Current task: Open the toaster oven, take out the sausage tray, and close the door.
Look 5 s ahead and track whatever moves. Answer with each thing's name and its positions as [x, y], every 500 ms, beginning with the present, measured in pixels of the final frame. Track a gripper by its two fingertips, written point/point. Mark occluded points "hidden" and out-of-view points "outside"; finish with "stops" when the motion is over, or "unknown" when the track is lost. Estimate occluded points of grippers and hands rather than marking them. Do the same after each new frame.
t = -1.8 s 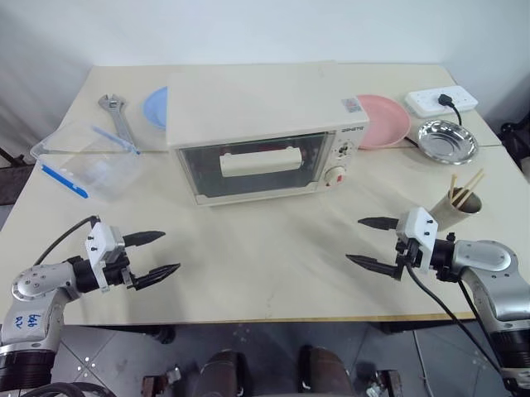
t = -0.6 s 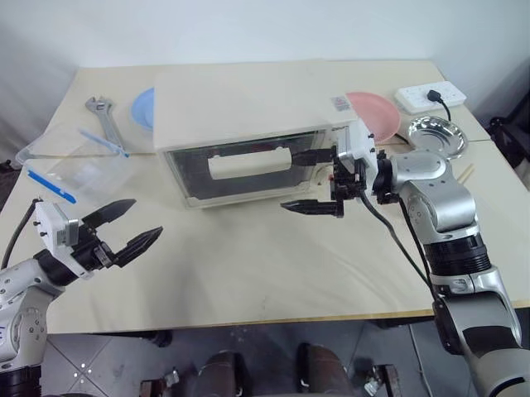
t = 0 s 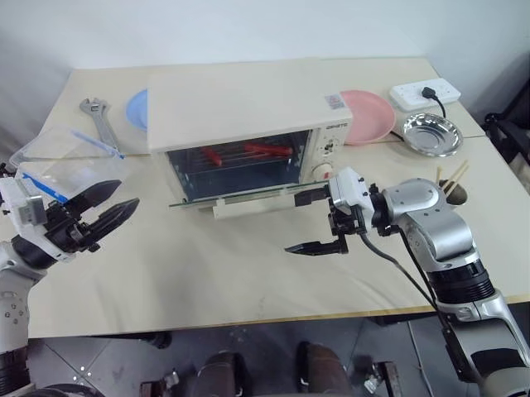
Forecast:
glass toaster oven door: [249, 196] [253, 199] [258, 212] [260, 223] [262, 229] [254, 232] [253, 232] stops
red sausage: [210, 155] [214, 154] [219, 153] [220, 152] [221, 151] [212, 153] [212, 153] [212, 154] [209, 157] stops
red sausage: [268, 149] [272, 149] [277, 148] [278, 148] [279, 146] [270, 147] [270, 147] [270, 148] [267, 152] [267, 155] [270, 157]
left gripper: [122, 181]/[139, 198] [166, 184]/[167, 187] [206, 203]/[207, 207] [216, 224]/[216, 228] [224, 226]/[224, 229] [186, 196]/[206, 218] [159, 188]/[191, 209] [157, 187]/[190, 208] [161, 166]/[194, 188] [164, 165]/[195, 187] [168, 164]/[197, 186]
right gripper: [287, 201]/[284, 250] [288, 205]/[282, 253] [306, 232]/[306, 275] [301, 206]/[295, 249] [287, 183]/[275, 224] [270, 160]/[263, 187] [248, 147]/[249, 172] [253, 160]/[253, 165] [249, 161]/[249, 166] stops

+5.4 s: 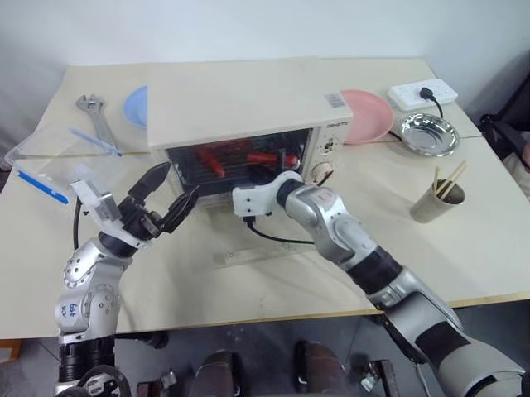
metal baking tray: [239, 158] [246, 174] [253, 190] [260, 201] [256, 201] [252, 201] [251, 203] [251, 205] [250, 208] [252, 226] [249, 237]
red sausage: [211, 163] [215, 182] [221, 201] [226, 214] [225, 214] [223, 214] [223, 216] [223, 220] [220, 224] [224, 237] [221, 247]
red sausage: [272, 160] [280, 175] [288, 191] [296, 202] [297, 200] [298, 198] [298, 200] [298, 204] [295, 215] [296, 232] [292, 242]
red sausage with split skin: [227, 143] [233, 158] [238, 174] [243, 185] [240, 183] [237, 181] [237, 182] [239, 183] [242, 203] [247, 220] [243, 230]
left gripper: [171, 162]/[200, 186] [172, 160]/[199, 185] [170, 161]/[196, 186] [164, 169]/[190, 190] [180, 187]/[195, 203] [196, 205]/[199, 216] [204, 213]/[202, 221] [209, 217]/[206, 224] [208, 219]/[205, 226] [212, 233]/[209, 240] [209, 244]/[206, 250]
right gripper: [248, 166]/[248, 171] [254, 183]/[254, 188] [263, 201]/[263, 206] [271, 213]/[272, 218] [271, 213]/[272, 218] [271, 212]/[272, 218] [270, 215]/[271, 220] [269, 220]/[270, 226] [267, 226]/[270, 233] [269, 243]/[275, 253] [274, 240]/[280, 268]

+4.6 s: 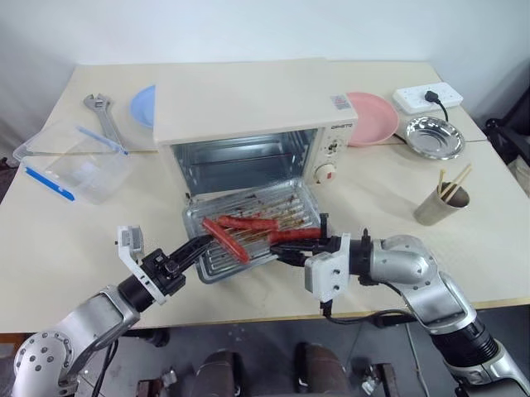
glass toaster oven door: [257, 231] [257, 231] [258, 231] [256, 231] [255, 231] [258, 231] [254, 229] [246, 177] [244, 166] [241, 166] [246, 166]
metal baking tray: [253, 230] [248, 239] [243, 247] [215, 254] [183, 265] [127, 289] [80, 291] [106, 287] [165, 282] [217, 259] [247, 250]
red sausage: [225, 240] [220, 249] [214, 259] [190, 271] [163, 286] [113, 318] [70, 326] [97, 317] [148, 304] [191, 275] [219, 260]
red sausage: [296, 236] [291, 244] [285, 251] [259, 248] [230, 245] [180, 253] [133, 255] [160, 254] [214, 259] [262, 256] [286, 259]
red sausage with split skin: [248, 223] [241, 232] [234, 240] [207, 248] [176, 259] [121, 285] [72, 293] [102, 285] [161, 275] [209, 251] [238, 242]
left gripper: [213, 237]/[210, 243] [207, 246]/[205, 252] [202, 255]/[200, 261] [177, 270]/[177, 277] [149, 291]/[150, 298] [96, 328]/[99, 333] [52, 340]/[55, 345] [82, 328]/[84, 334] [132, 309]/[133, 315] [176, 272]/[176, 279] [206, 253]/[205, 259]
right gripper: [270, 247]/[276, 257] [275, 239]/[281, 271] [280, 230]/[286, 285] [301, 232]/[305, 269] [323, 235]/[324, 248] [320, 240]/[320, 243] [311, 236]/[312, 238] [303, 187]/[304, 190] [307, 186]/[308, 189] [329, 203]/[331, 227] [345, 207]/[345, 241]

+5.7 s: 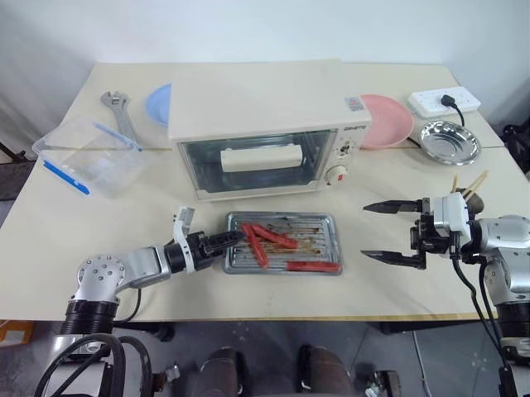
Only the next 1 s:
glass toaster oven door: [257, 165] [247, 166] [234, 167]
metal baking tray: [282, 243] [277, 244] [269, 245]
red sausage: [255, 245] [248, 248] [235, 253]
red sausage: [313, 266] [308, 265] [300, 263]
red sausage with split skin: [273, 236] [268, 237] [259, 239]
left gripper: [244, 234]/[242, 240] [215, 232]/[217, 249] [175, 234]/[184, 262]
right gripper: [363, 208]/[360, 251] [358, 208]/[357, 249] [352, 208]/[352, 248]

